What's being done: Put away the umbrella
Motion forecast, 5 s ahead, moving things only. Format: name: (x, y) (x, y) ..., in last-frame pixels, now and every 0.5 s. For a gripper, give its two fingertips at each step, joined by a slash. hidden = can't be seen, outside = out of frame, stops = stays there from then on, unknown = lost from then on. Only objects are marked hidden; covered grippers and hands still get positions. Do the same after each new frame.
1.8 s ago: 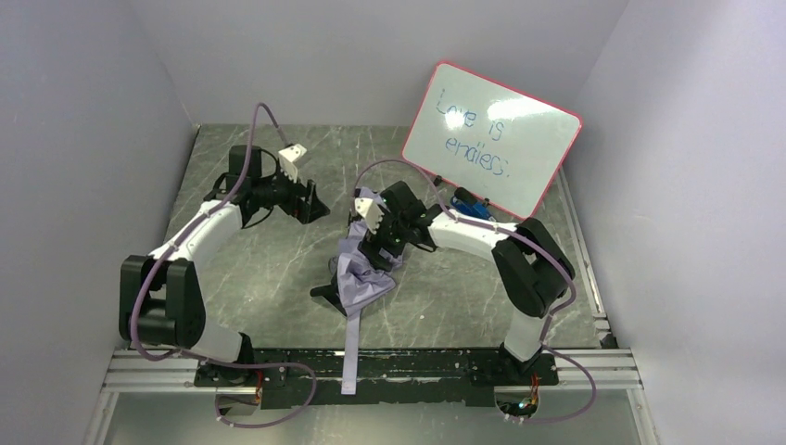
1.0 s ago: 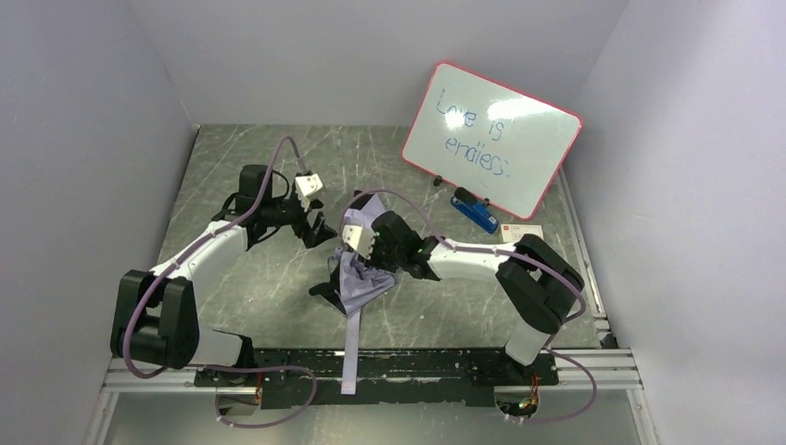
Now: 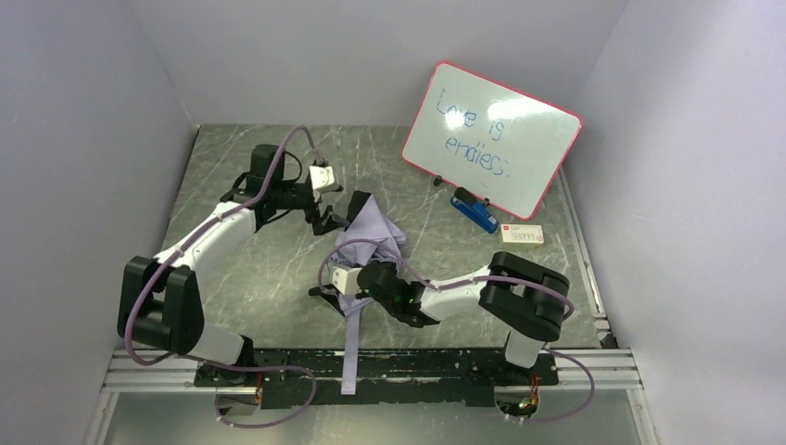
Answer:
lavender folding umbrella: (362, 256) (362, 257) (361, 264) (360, 267) (358, 268) (352, 261) (344, 251) (339, 242) stops
robot's left gripper: (344, 191)/(350, 224) (363, 231)/(358, 263) (363, 253)/(354, 283) (362, 267)/(360, 274) (361, 262)/(361, 266) (348, 244)/(348, 248) (336, 229)/(336, 232) (325, 224)/(326, 227) stops
robot's right gripper: (373, 266)/(374, 262) (372, 270)/(373, 265) (372, 272)/(373, 268) (374, 273)/(375, 269) (372, 290)/(379, 267) (382, 276)/(406, 256) (392, 258)/(418, 255) (354, 305)/(378, 297) (348, 313)/(370, 301) (352, 312)/(363, 306) (363, 306)/(363, 306)

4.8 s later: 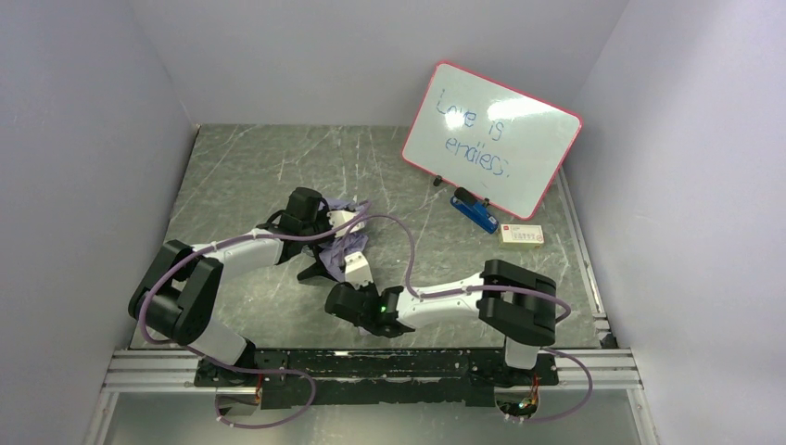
lavender folding umbrella: (338, 242) (338, 241) (340, 242) (345, 246) (348, 248) (353, 252) (360, 258) stops
robot's left gripper: (324, 224)/(325, 227) (320, 221)/(322, 225) (324, 221)/(325, 224) (327, 223)/(329, 227) (332, 226)/(333, 230) (337, 228)/(338, 232) (350, 238)/(351, 241) (350, 244)/(350, 247) (353, 251)/(353, 254) stops
robot's right gripper: (360, 307)/(361, 306) (378, 307)/(378, 307) (413, 306)/(413, 306) (427, 309)/(427, 309) (424, 322)/(431, 319) (412, 287)/(432, 285) (431, 221)/(451, 225) (408, 204)/(422, 190) (381, 224)/(380, 202) (367, 253)/(359, 232) (369, 266)/(360, 246)

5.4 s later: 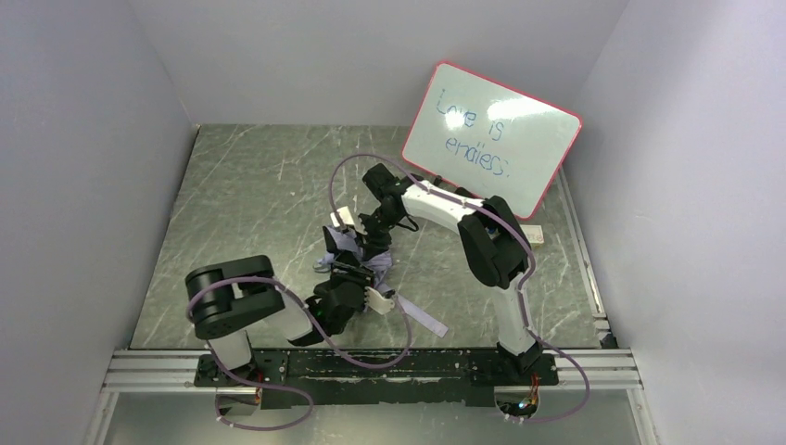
robot's left gripper: (353, 247)/(352, 261) (323, 222)/(334, 242) (278, 226)/(295, 245) (292, 192)/(313, 213) (327, 209)/(339, 233) (348, 220)/(355, 244) (361, 241)/(364, 266) (359, 252)/(361, 274) (360, 258)/(361, 267) (357, 256)/(360, 266) (353, 231)/(358, 242)
robot's right gripper: (365, 259)/(362, 251) (365, 257)/(363, 249) (367, 258)/(364, 249) (367, 260)/(365, 251) (370, 258)/(368, 251) (371, 261)/(369, 255) (371, 261)/(369, 255) (371, 261)/(369, 256) (371, 261)/(369, 256) (379, 268)/(382, 250) (396, 249)/(412, 241)

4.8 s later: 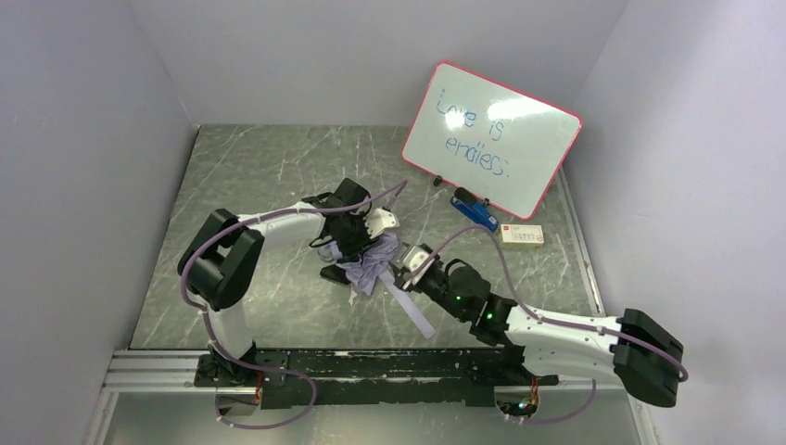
lavender folding umbrella: (362, 259) (366, 239) (374, 228) stops
robot's left gripper: (356, 245)/(359, 256) (355, 219)/(360, 230) (359, 213)/(364, 223) (363, 214)/(366, 224) stops
robot's right gripper: (390, 260)/(403, 243) (405, 244)/(422, 243) (435, 252)/(442, 254) (435, 258)/(443, 260) (421, 261)/(443, 263) (412, 267)/(434, 263) (411, 265)/(430, 262) (422, 264)/(429, 264) (423, 267)/(425, 266) (415, 268)/(436, 264) (419, 278)/(439, 274)

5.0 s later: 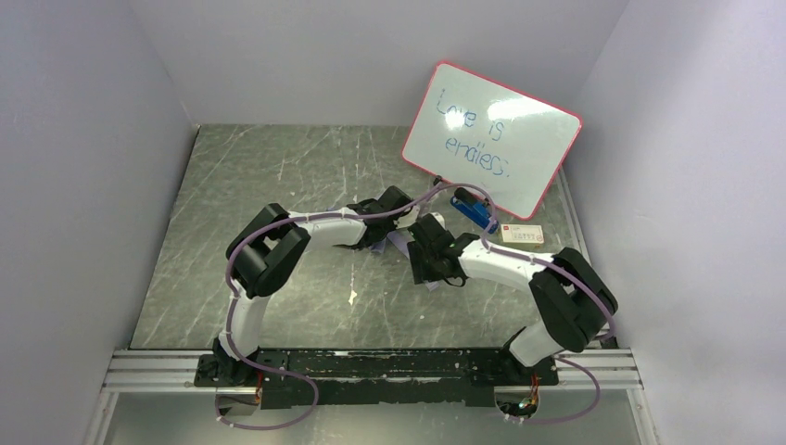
robot's left gripper: (365, 215)/(368, 226) (365, 215)/(368, 227) (365, 215)/(368, 227) (369, 216)/(372, 227) (376, 219)/(378, 230) (376, 220)/(378, 232) (377, 222)/(379, 233) (377, 223)/(379, 234) stops
robot's right gripper: (418, 278)/(438, 274) (423, 275)/(433, 273) (425, 275)/(425, 275) (404, 291)/(404, 291) (390, 308)/(390, 308) (389, 311)/(392, 310) (402, 311)/(412, 310) (432, 275)/(449, 278) (499, 224)/(515, 236) (442, 179)/(462, 179) (405, 203)/(410, 182)

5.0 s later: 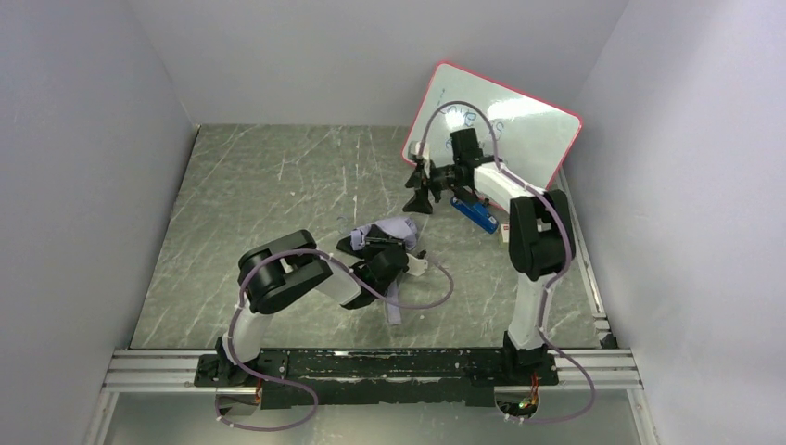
robot's left gripper: (377, 230)/(377, 239) (378, 231)/(377, 240) (377, 232)/(377, 241) (377, 232)/(377, 241) (378, 232)/(377, 241) (377, 232)/(377, 241) (376, 229)/(377, 248) (332, 234)/(340, 256) (306, 209)/(321, 228) (319, 195)/(335, 215) (354, 200)/(361, 226)
robot's right gripper: (402, 209)/(405, 187) (400, 234)/(396, 214) (400, 234)/(396, 213) (406, 240)/(403, 218) (404, 248)/(401, 228) (401, 244)/(399, 234) stops

